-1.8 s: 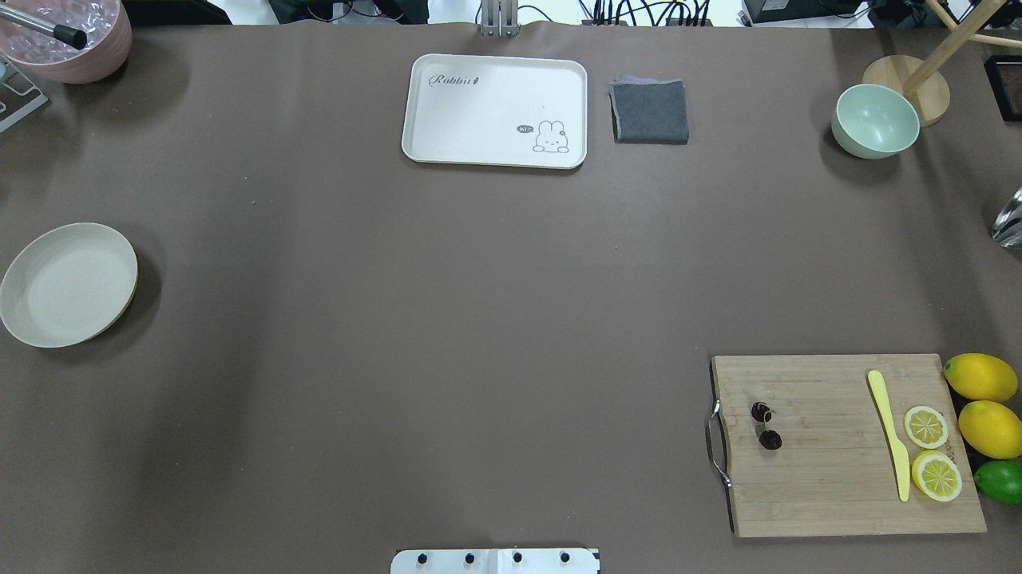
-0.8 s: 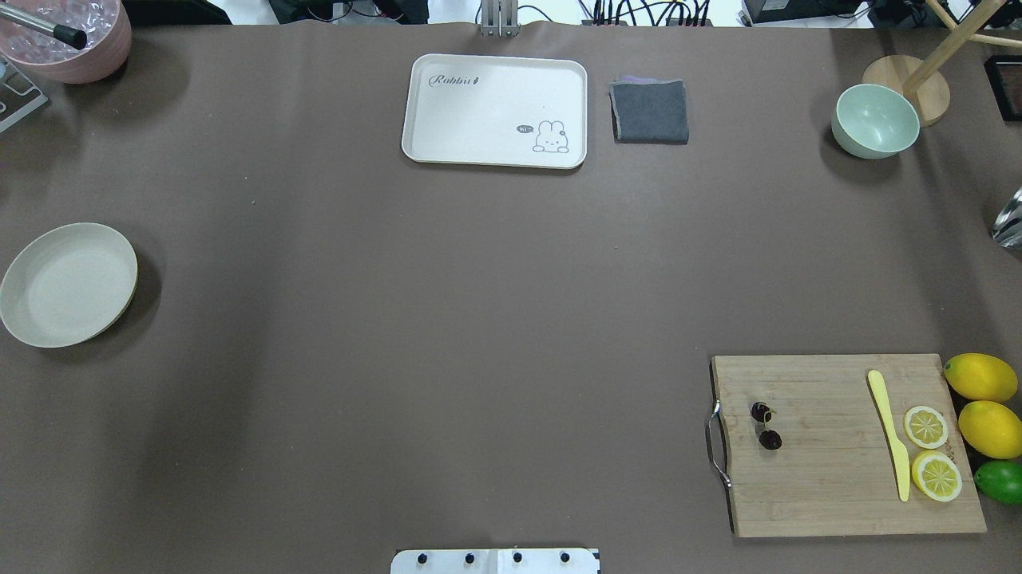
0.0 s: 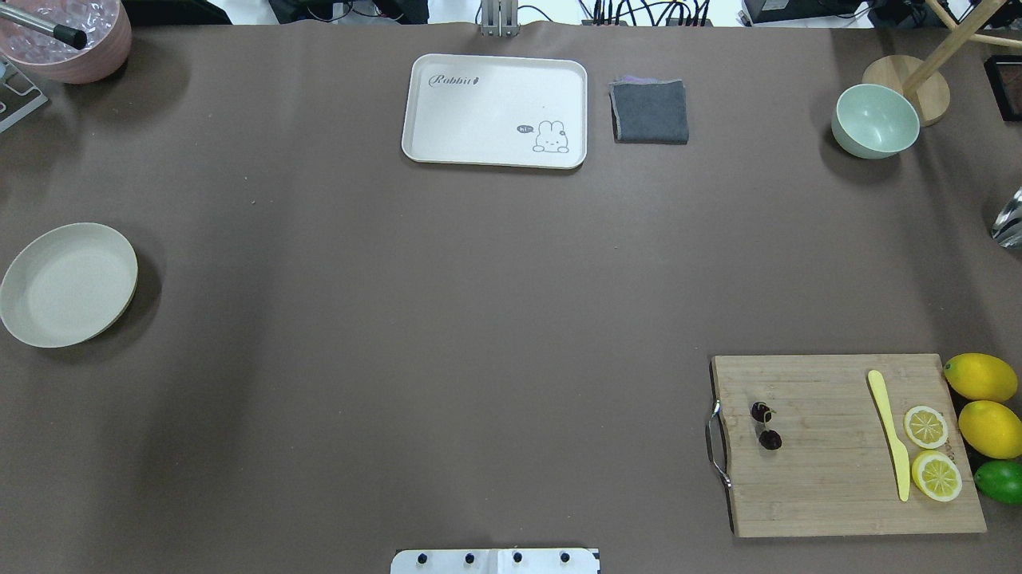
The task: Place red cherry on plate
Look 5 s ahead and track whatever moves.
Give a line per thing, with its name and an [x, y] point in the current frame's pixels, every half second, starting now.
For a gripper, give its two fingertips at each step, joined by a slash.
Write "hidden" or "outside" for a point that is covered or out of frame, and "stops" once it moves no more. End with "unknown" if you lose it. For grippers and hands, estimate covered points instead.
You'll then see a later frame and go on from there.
robot's left gripper: outside outside outside outside outside outside outside outside/[33, 223] outside/[35, 244] outside/[39, 260] [9, 261]/[47, 269]

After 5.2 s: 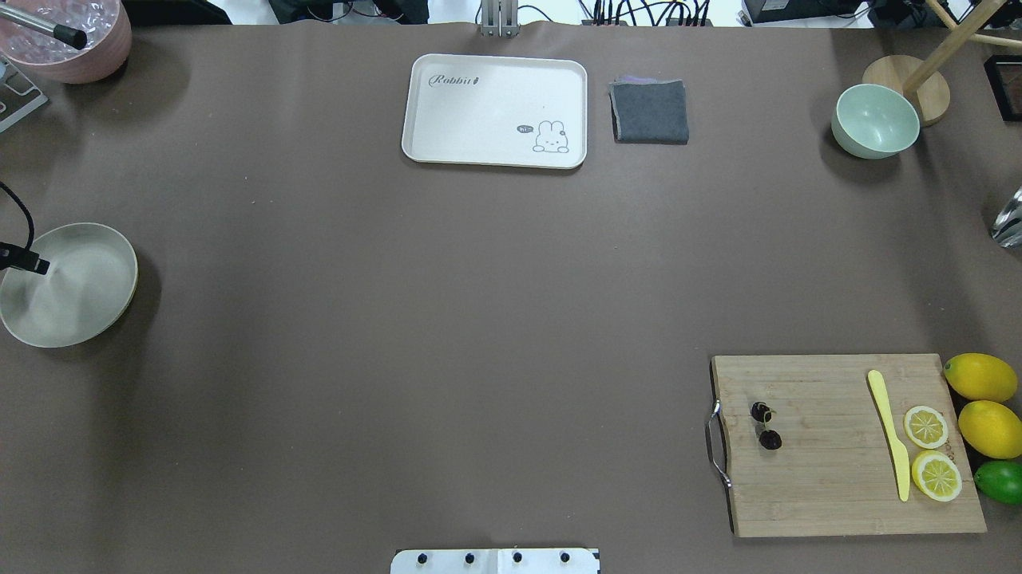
round cream plate: [69, 284] [72, 277] [79, 253] [222, 249] [364, 244] [483, 248] [508, 280] stops
robot's left gripper: [23, 265]/[40, 269] [20, 259]/[25, 260] [33, 222]/[35, 222] [170, 189]/[172, 188] [374, 237]/[376, 236] [446, 291]/[448, 290] [447, 299]/[450, 297] [421, 295]/[457, 281] [365, 241]/[420, 229] [333, 219]/[390, 216] [326, 221]/[383, 218]
robot's right gripper: outside outside outside outside outside outside outside [910, 236]/[974, 248] [794, 341]/[854, 351] [737, 410]/[798, 416] [737, 416]/[799, 415]

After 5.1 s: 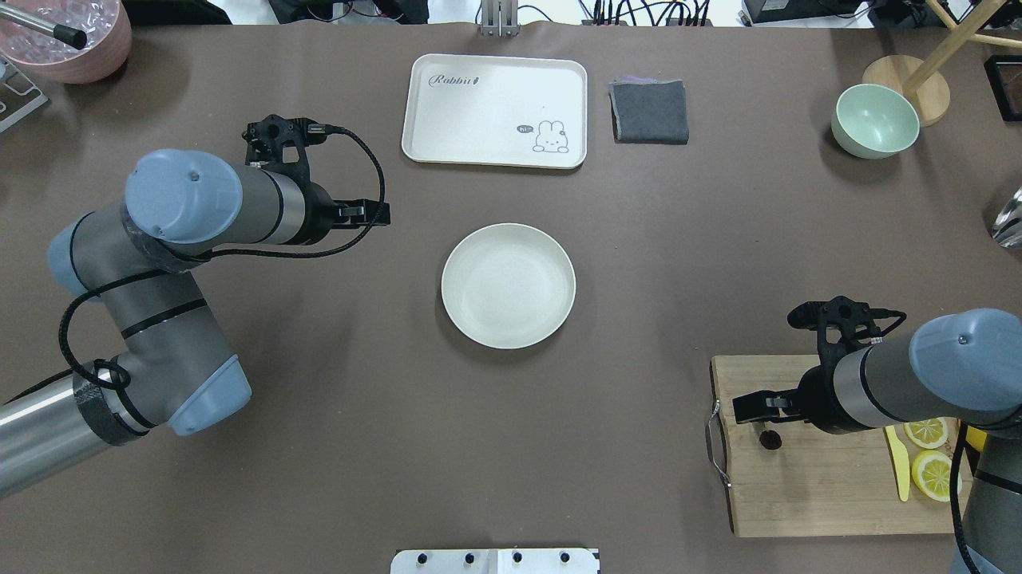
pair of dark red cherries: [765, 426] [765, 426] [766, 423] [721, 395] [658, 358] [569, 311] [503, 294] [498, 306] stops
robot's left gripper: [326, 221]/[383, 218] [324, 221]/[381, 219] [324, 222]/[381, 219] [324, 216]/[381, 213] [278, 184]/[336, 178] [184, 171]/[244, 170] [130, 169]/[192, 171] [120, 168]/[182, 169] [102, 168]/[164, 169] outside/[36, 159] outside
robot's right gripper: [738, 415]/[800, 413] [737, 409]/[780, 406] [757, 401]/[763, 401] [763, 386]/[763, 386] [650, 331]/[651, 331] [535, 273]/[535, 273] [497, 272]/[497, 272] [489, 286]/[496, 286] [479, 272]/[529, 273] [617, 251]/[687, 250] [812, 208]/[886, 198]

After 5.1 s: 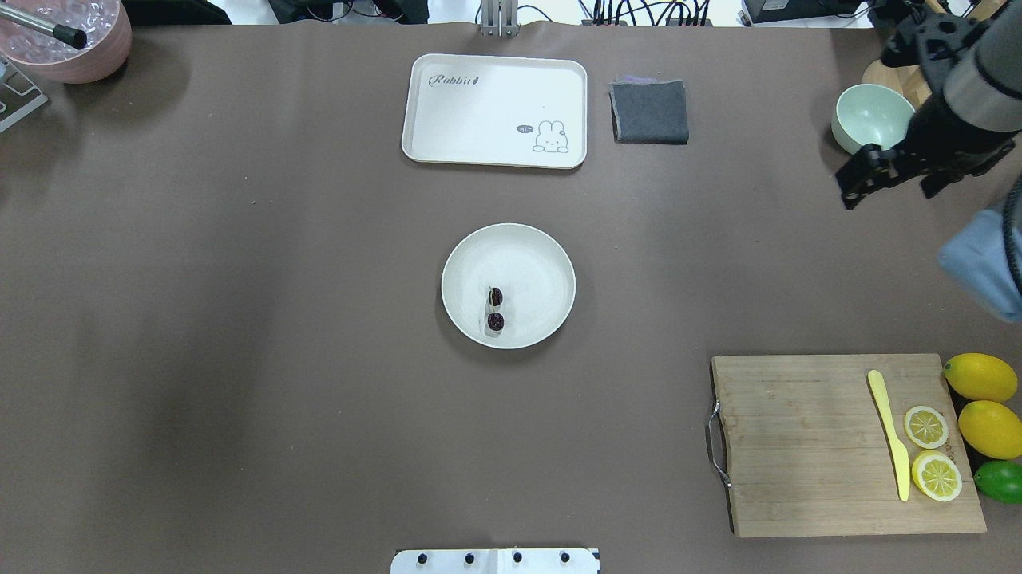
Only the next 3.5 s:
robot's right gripper: [845, 204]/[919, 193] outside outside outside outside outside stops

